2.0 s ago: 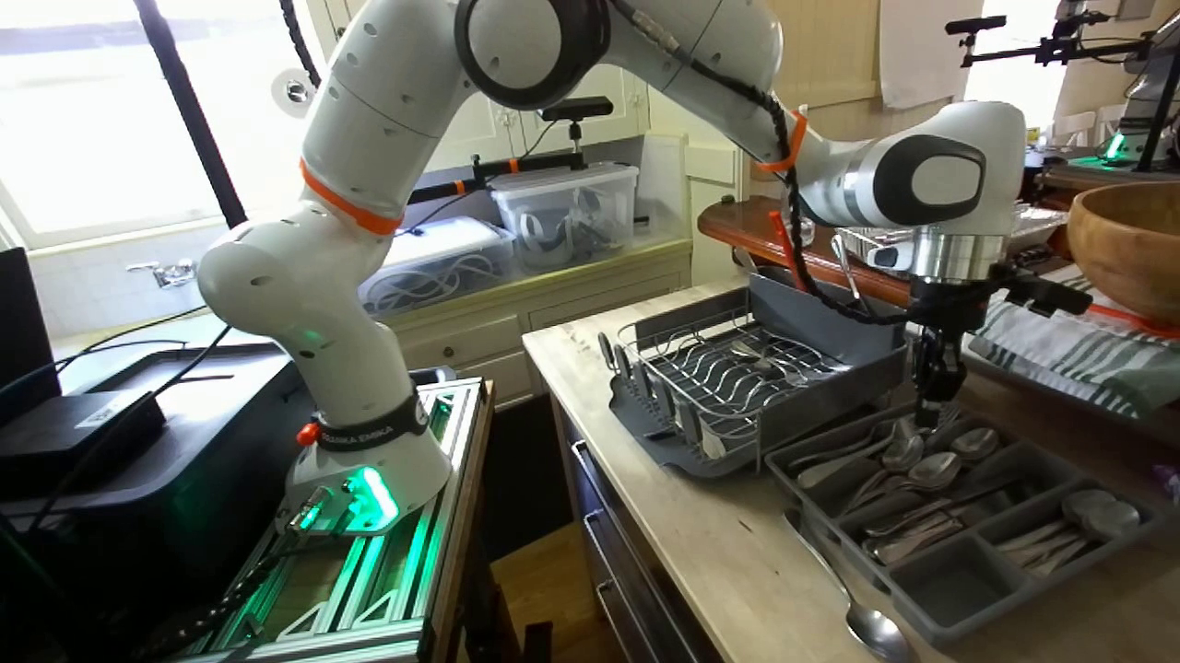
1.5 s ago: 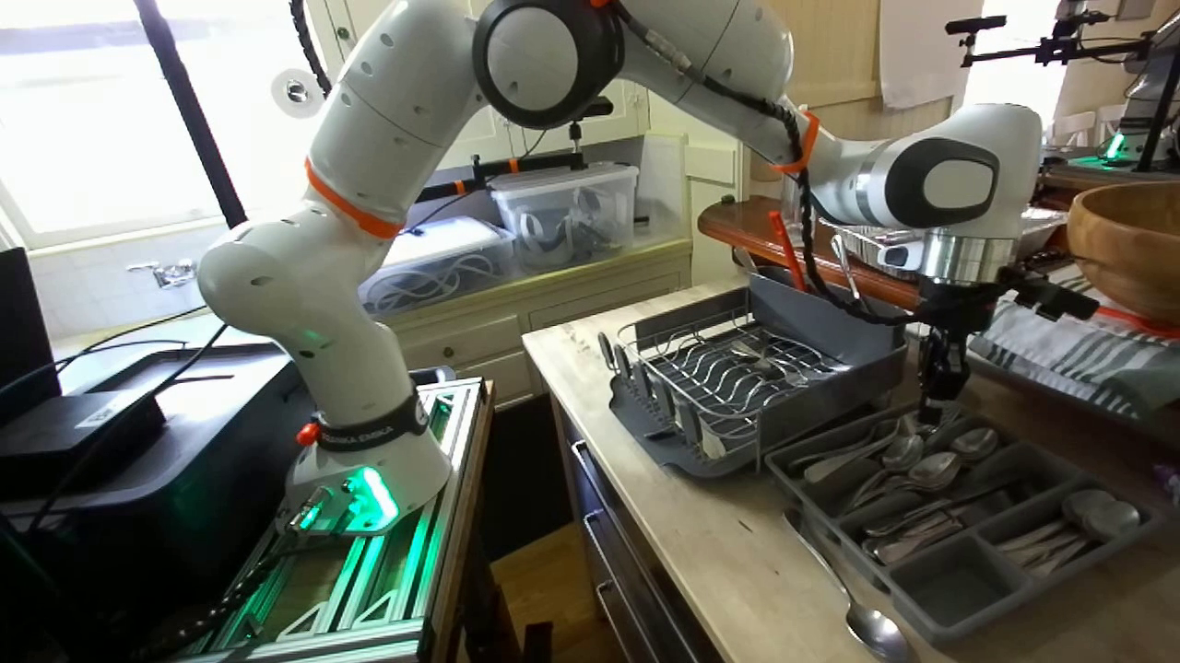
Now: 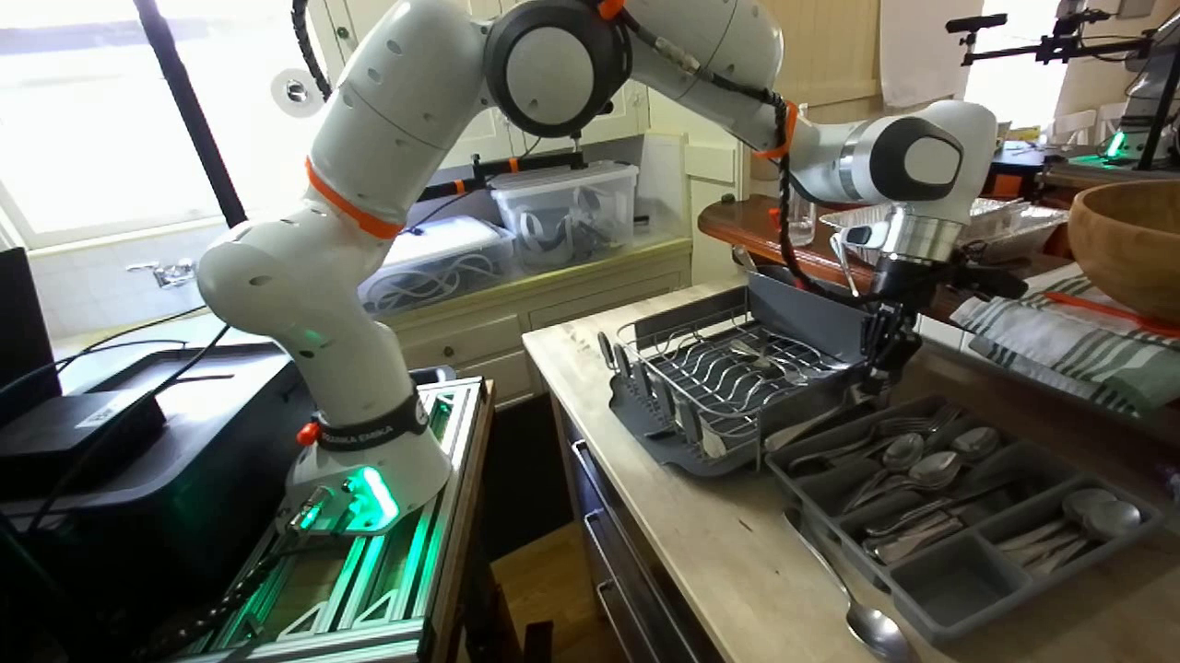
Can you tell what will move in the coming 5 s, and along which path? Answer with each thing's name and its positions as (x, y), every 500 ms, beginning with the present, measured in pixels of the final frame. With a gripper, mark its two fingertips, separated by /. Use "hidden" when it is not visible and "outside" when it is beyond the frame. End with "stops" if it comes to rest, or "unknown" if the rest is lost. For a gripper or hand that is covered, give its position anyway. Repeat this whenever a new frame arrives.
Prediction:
silver fork: (824, 418) (829, 401) (829, 408) (829, 418) (833, 435) (839, 465) (843, 486) stops
gripper: (870, 395)/(871, 396) (876, 372)/(877, 373) (890, 374)/(891, 375) (883, 397)/(885, 398) (892, 405)/(893, 406) (896, 398)/(912, 410) (914, 393)/(941, 410) (923, 444)/(951, 469) (932, 447)/(960, 475) (1030, 464)/(1080, 503) (1040, 461)/(1093, 502)

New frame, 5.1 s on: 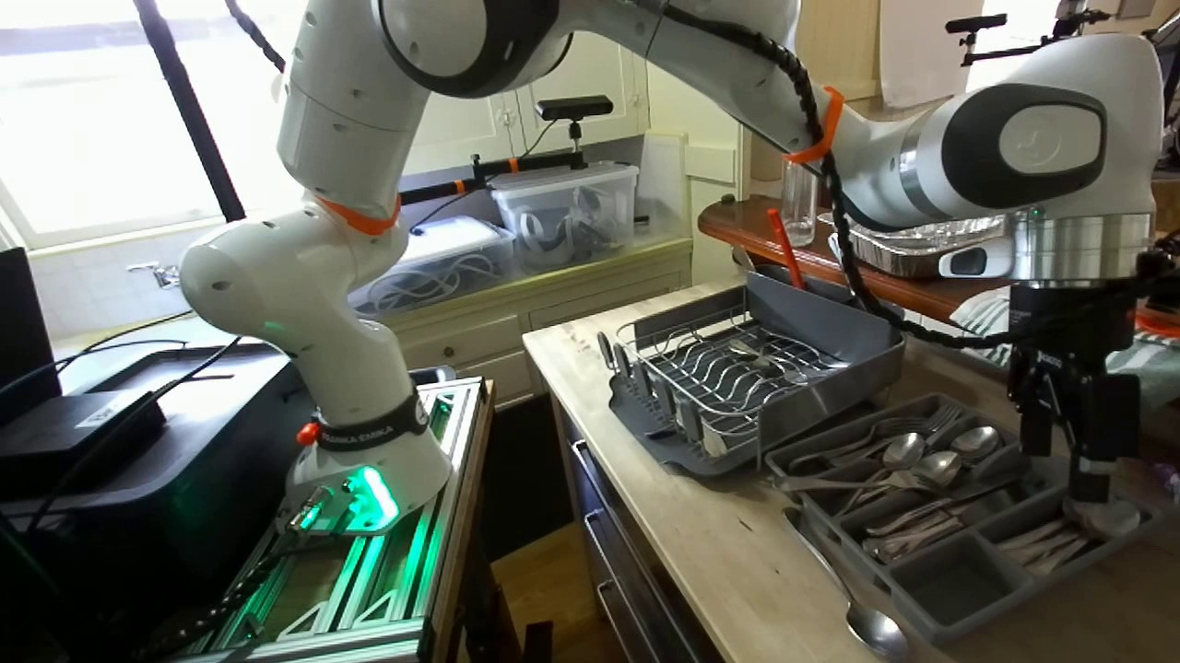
gripper: (1040, 461)/(1094, 503) (1040, 462)/(1093, 503) (1040, 462)/(1093, 503) (1040, 462)/(1093, 503) (1015, 450)/(1057, 489) (863, 410)/(877, 440) (857, 381)/(859, 408) (856, 373)/(860, 398) stops

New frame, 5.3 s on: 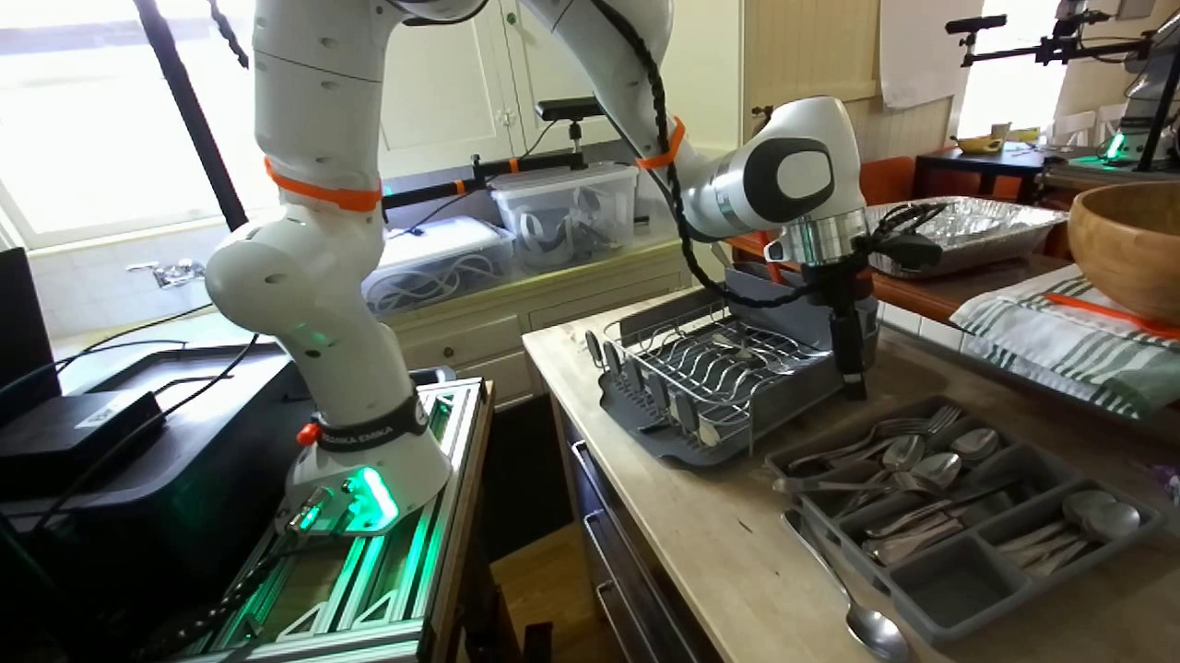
gripper: (856, 373)/(859, 398) (860, 380)/(867, 409) (847, 383)/(860, 420) (842, 380)/(857, 417) (849, 410)/(876, 455) (891, 436)/(924, 491) (891, 451)/(913, 506) (884, 452)/(898, 495) (875, 463)/(883, 491) (875, 475)/(882, 500) (869, 477)/(875, 499)

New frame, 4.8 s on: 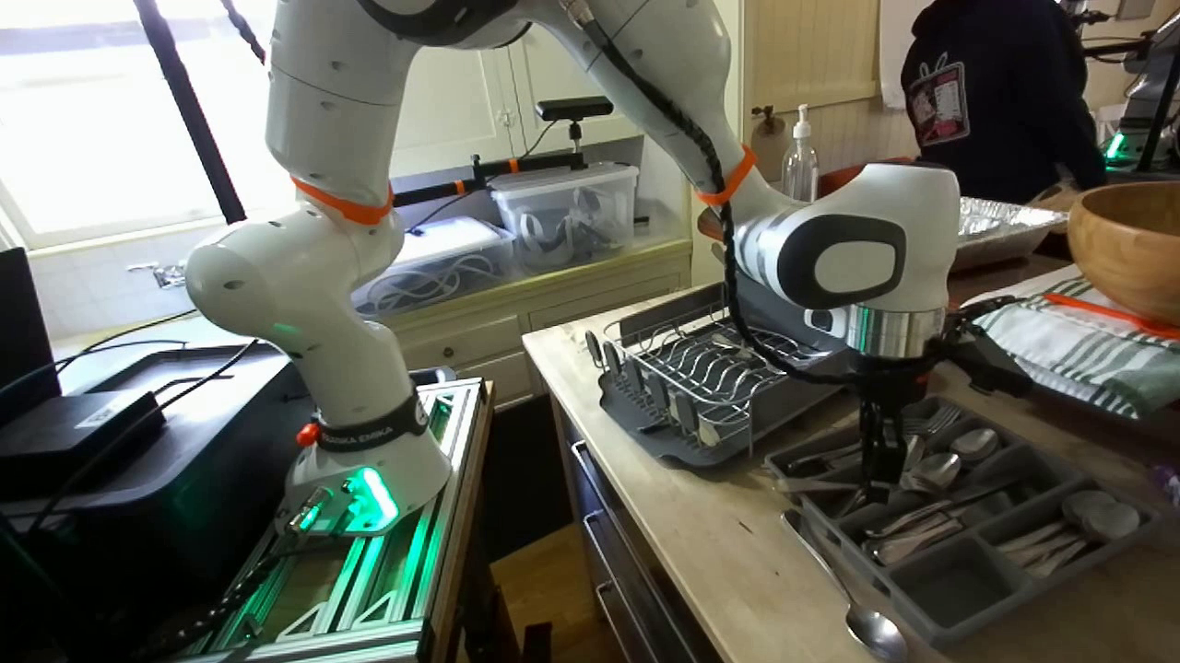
silver fork: (843, 486) (843, 486) (843, 486) (844, 485) (847, 480) (850, 475) (844, 456) (834, 453) (862, 447) (849, 411) (830, 421)
gripper: (872, 478)/(878, 501) (867, 479)/(873, 499) (867, 480)/(873, 501) (869, 484)/(874, 501) (862, 490)/(867, 511) (863, 492)/(864, 495) (884, 451)/(886, 453) (855, 435)/(857, 437) (887, 441)/(890, 443) (879, 391)/(882, 393) (856, 414)/(859, 417)

